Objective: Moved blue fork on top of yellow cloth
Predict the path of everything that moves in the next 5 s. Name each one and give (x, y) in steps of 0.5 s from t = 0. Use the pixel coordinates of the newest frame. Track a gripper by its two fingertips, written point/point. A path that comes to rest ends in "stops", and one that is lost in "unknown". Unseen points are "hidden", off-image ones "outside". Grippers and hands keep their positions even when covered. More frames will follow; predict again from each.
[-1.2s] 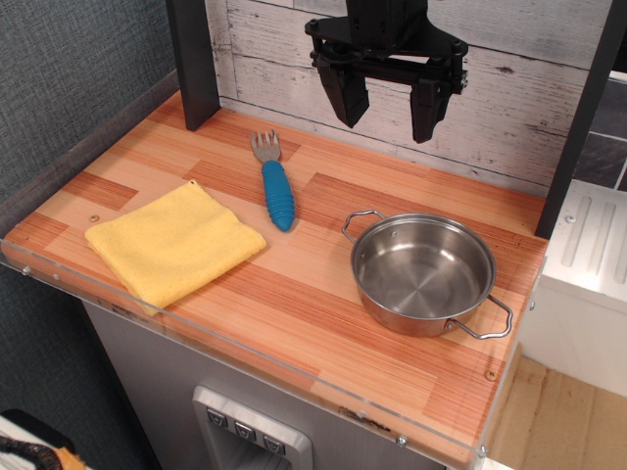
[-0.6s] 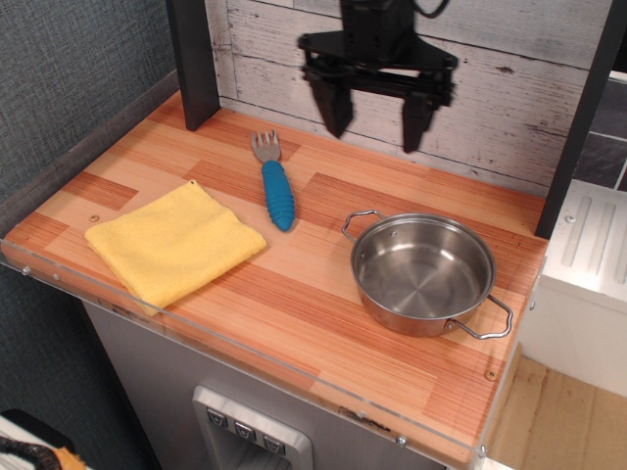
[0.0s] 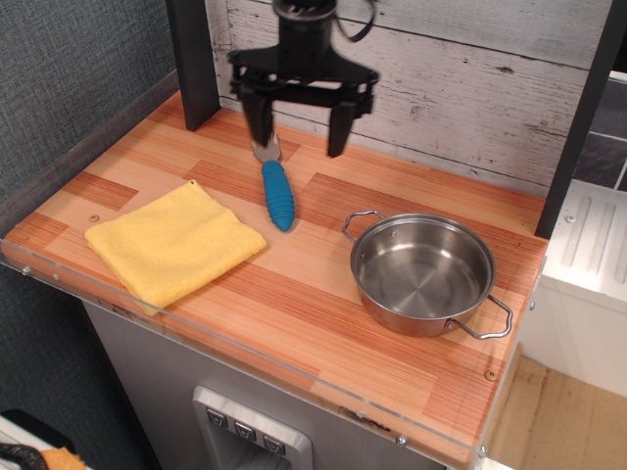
fork with blue handle: (275, 182) (275, 182) (275, 182) (278, 182) (280, 183) (266, 168) (243, 163) (217, 209) (210, 260) (208, 269) (207, 278)
black robot gripper: (263, 146)/(334, 156) (241, 169)/(309, 175) (246, 181)/(311, 181) (255, 187)/(305, 185) (263, 189)/(297, 188) (249, 177)/(284, 174) (225, 174)/(263, 169) (197, 222)/(238, 214) (189, 275)/(229, 262) (180, 275)/(231, 257) (171, 274)/(234, 251)

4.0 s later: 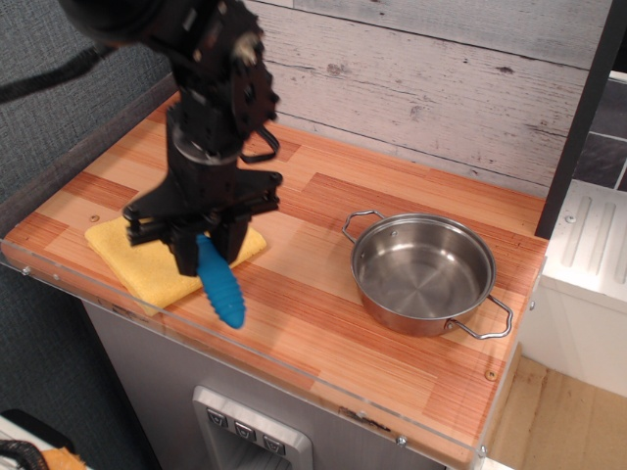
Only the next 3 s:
fork with blue handle: (210, 260) (208, 269) (207, 278) (205, 287) stops
black robot gripper: (189, 275)/(229, 262) (180, 275)/(231, 257) (171, 274)/(234, 251) (162, 273)/(236, 246) (180, 212)/(258, 195) (210, 145)/(291, 145) (178, 133)/(251, 142)

